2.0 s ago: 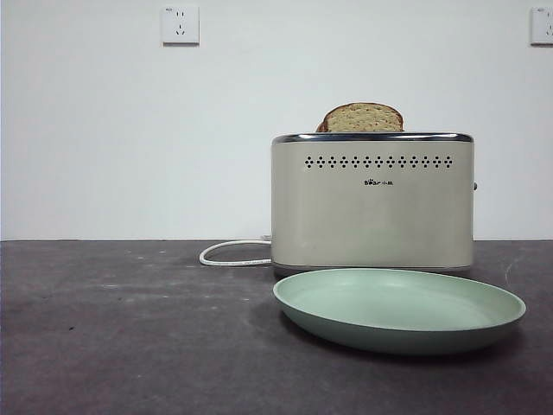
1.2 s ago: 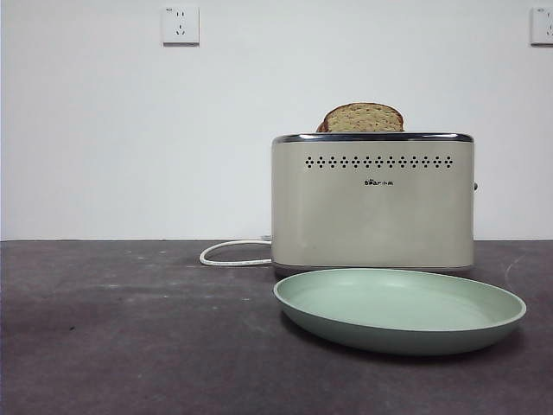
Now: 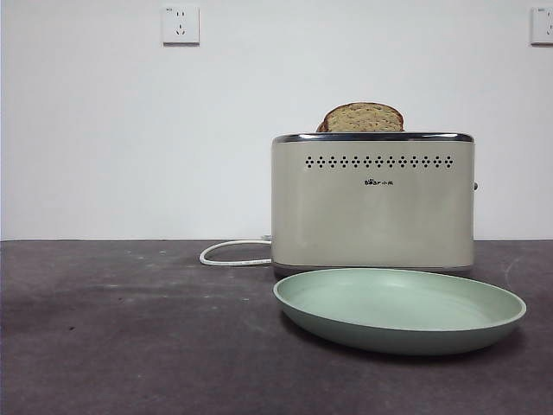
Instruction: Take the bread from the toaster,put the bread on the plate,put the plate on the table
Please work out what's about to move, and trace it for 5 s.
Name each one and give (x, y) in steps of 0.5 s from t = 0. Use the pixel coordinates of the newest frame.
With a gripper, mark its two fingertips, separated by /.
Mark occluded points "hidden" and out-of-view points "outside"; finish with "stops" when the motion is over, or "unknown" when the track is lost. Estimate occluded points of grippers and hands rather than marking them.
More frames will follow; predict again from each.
slice of bread: (364, 151) (364, 151) (364, 151) (364, 151) (364, 151) (364, 151) (368, 148) (368, 143) (362, 105) (349, 19) hidden
left gripper: outside outside (279, 29)/(321, 0) (298, 70)/(342, 49) (313, 120)/(358, 107) (324, 117)/(362, 109) (338, 114)/(348, 111) (340, 109)/(344, 107) (335, 81)/(340, 80) outside outside

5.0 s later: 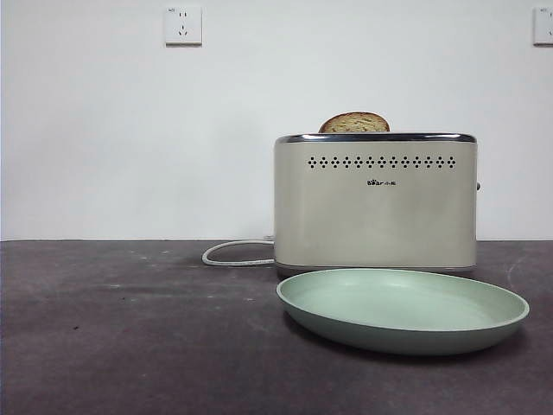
slice of bread: hidden hidden hidden hidden hidden hidden hidden hidden (188, 59) (210, 99) (222, 110)
pale green plate: (399, 310) (399, 310) (399, 310) (399, 310) (399, 310) (398, 307) (396, 301) (337, 199) (240, 122) (212, 114) (223, 122)
left gripper: outside outside outside outside outside outside outside outside outside (173, 58)/(192, 51) (162, 24)/(176, 0)
right gripper: outside (523, 15)/(551, 73) (479, 124)/(551, 181) (462, 233)/(547, 285) (464, 273)/(528, 309) (475, 282)/(511, 300) (482, 290)/(500, 299) (436, 204)/(451, 209) (370, 137)/(389, 139) (352, 129)/(371, 131) (366, 130)/(385, 133)

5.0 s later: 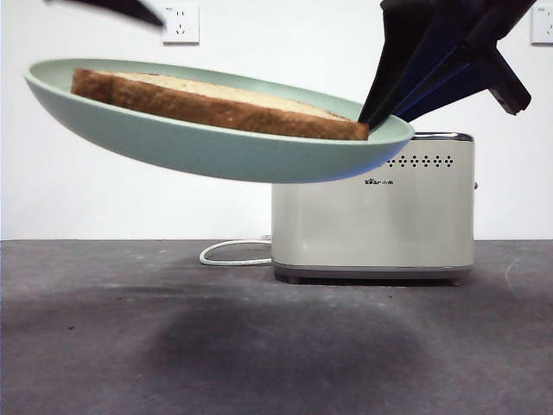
slice of bread: (218, 108) (325, 150) (382, 291) (386, 318) stops
pale green plate: (218, 120) (333, 157) (385, 295) (385, 323) stops
right gripper: (363, 129)/(382, 132) (436, 157)/(452, 161) (480, 277)/(494, 279) (475, 316)/(512, 318) (458, 125)/(546, 176) outside outside outside outside outside outside

